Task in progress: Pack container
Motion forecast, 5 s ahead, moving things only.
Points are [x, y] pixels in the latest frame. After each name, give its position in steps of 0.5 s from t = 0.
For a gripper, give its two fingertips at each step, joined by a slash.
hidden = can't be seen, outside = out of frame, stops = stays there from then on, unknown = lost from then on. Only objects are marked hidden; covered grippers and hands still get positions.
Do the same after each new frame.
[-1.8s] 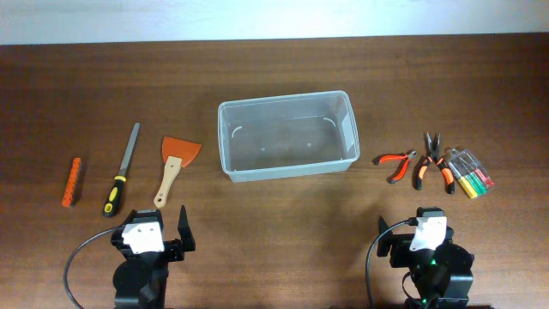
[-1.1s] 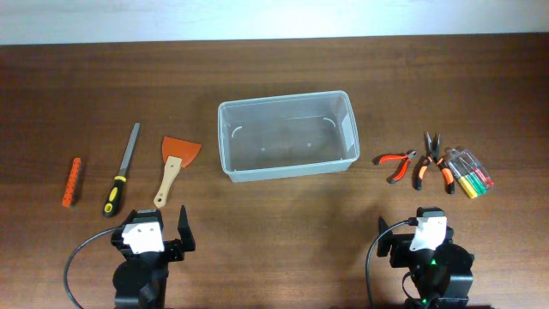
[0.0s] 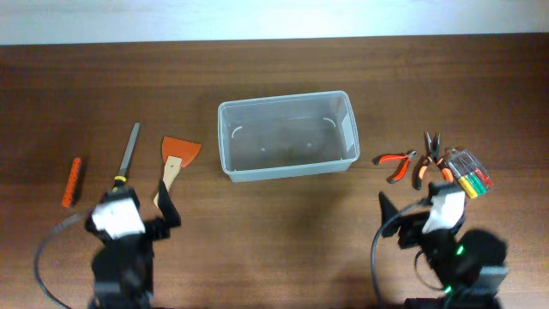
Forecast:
orange scraper with wooden handle: [176, 168] [176, 168] [176, 168] [176, 168] [176, 168] [177, 168] [177, 168] [177, 166] [172, 111] [258, 113] [281, 139]
robot's left gripper: [109, 192]/[159, 180] [105, 119]/[155, 110] [135, 141]/[173, 142] [148, 156]/[182, 164] [156, 161]/[184, 172] [164, 160]/[190, 170] [165, 167]/[189, 177] [171, 167]/[179, 170] [163, 125]/[170, 129] [264, 91]/[268, 102] [282, 116]/[282, 140]
robot's right gripper: [382, 191]/[428, 182] [380, 143]/[422, 140] [426, 135]/[461, 159] [471, 154]/[505, 188] stops

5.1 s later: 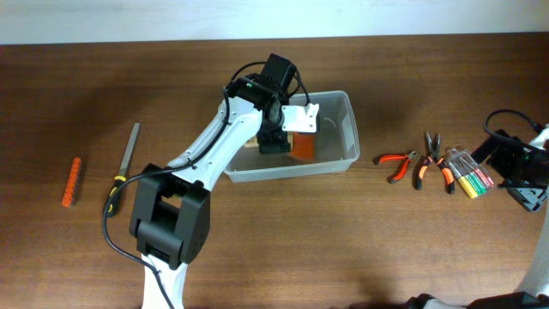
file with black and yellow handle: [122, 170] [122, 170] [122, 170] [122, 170] [122, 170] [122, 170] [122, 170] [122, 170] [124, 170] [117, 126] [155, 124]
robot's left gripper: [281, 109]/[283, 147] [201, 83]/[231, 116] [95, 149]/[134, 151] [113, 172]/[141, 172] [106, 164]/[136, 161] [109, 184]/[148, 183] [99, 185]/[135, 186] [108, 181]/[132, 184] [118, 188]/[126, 189] [109, 163]/[116, 164] [230, 70]/[230, 70]

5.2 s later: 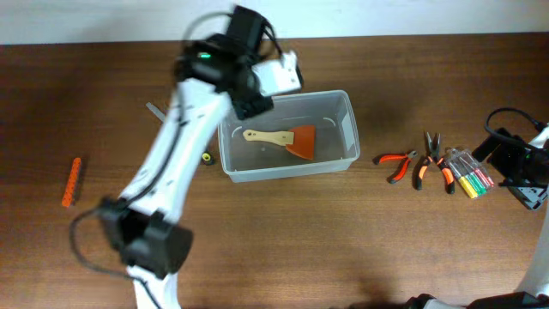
file with black and yellow handle: [181, 135] [181, 135] [181, 135] [181, 135] [179, 134] [176, 135] [174, 132] [175, 119] [194, 82] [277, 113] [287, 124]
robot's left gripper: [259, 98]/[259, 98] [192, 83]/[216, 92] [168, 133]/[201, 120] [180, 173]/[206, 147] [184, 162]/[199, 140] [179, 155]/[191, 140] [182, 152]/[186, 148] [183, 139]/[186, 138] [183, 79]/[187, 80] [273, 120]/[273, 124] [270, 94]/[275, 131]

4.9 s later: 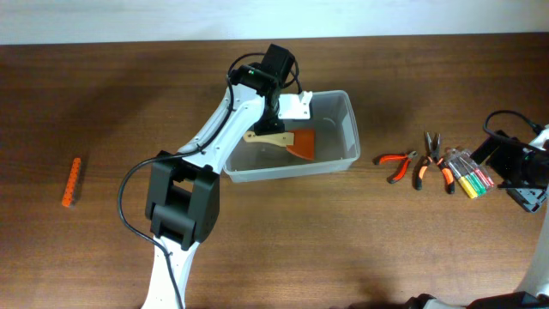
orange bit holder strip: [73, 182] [73, 182] [73, 182] [73, 182] [72, 182] [76, 171] [84, 154] hidden [303, 127] [317, 140] [318, 139]
robot's left gripper: [271, 104]/[274, 129] [214, 84]/[237, 121] [31, 141]/[78, 140] [53, 171]/[89, 167] [64, 180]/[89, 177] [77, 179]/[80, 179] [135, 86]/[139, 88] [289, 88]/[289, 92] [313, 118]/[313, 125] [284, 65]/[300, 101] [74, 63]/[124, 58]
robot's right gripper: [473, 156]/[508, 189] [474, 155]/[508, 189] [474, 155]/[508, 188] [474, 155]/[508, 188] [473, 155]/[508, 189] [473, 155]/[508, 189] [473, 156]/[508, 189] [473, 156]/[508, 189] [473, 156]/[508, 189] [470, 147]/[503, 179] [402, 152]/[431, 168]

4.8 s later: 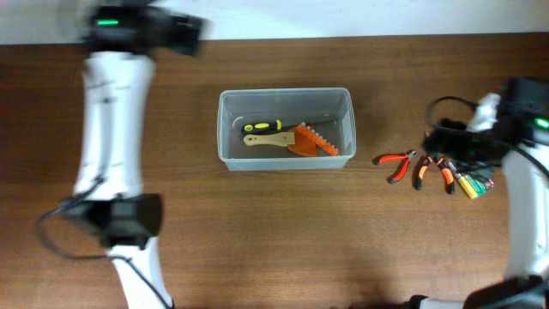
small red cutting pliers: [397, 164] [397, 164] [397, 164] [397, 164] [397, 164] [398, 164] [398, 131] [343, 97] [265, 126] [262, 136] [259, 145]
robot's left gripper: [148, 19]/[195, 34] [42, 94]/[90, 79] [26, 101]/[74, 83] stops
robot's right gripper: [423, 144]/[456, 164] [391, 166]/[410, 180] [392, 165]/[409, 180] [396, 163]/[411, 177] [394, 170]/[409, 183] [398, 174]/[405, 180] [409, 163]/[410, 163] [331, 80]/[331, 80] [273, 123]/[273, 123] [272, 143]/[276, 120] [397, 94]/[429, 89]

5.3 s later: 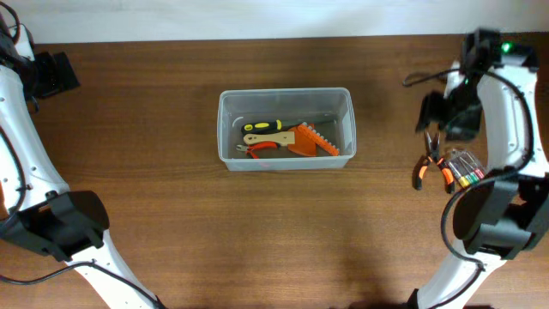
orange and black needle-nose pliers: [434, 165] [434, 165] [434, 165] [434, 165] [435, 131] [410, 107] [299, 127] [272, 150] stops
robot's right gripper: [415, 134]/[441, 143] [405, 159]/[427, 170] [406, 168]/[425, 179] [417, 173]/[427, 179] [423, 173]/[424, 173] [402, 92]/[403, 92] [288, 124]/[288, 124] [286, 152]/[299, 122] [447, 77]/[501, 66] [471, 138]/[511, 143] [451, 161]/[486, 159]

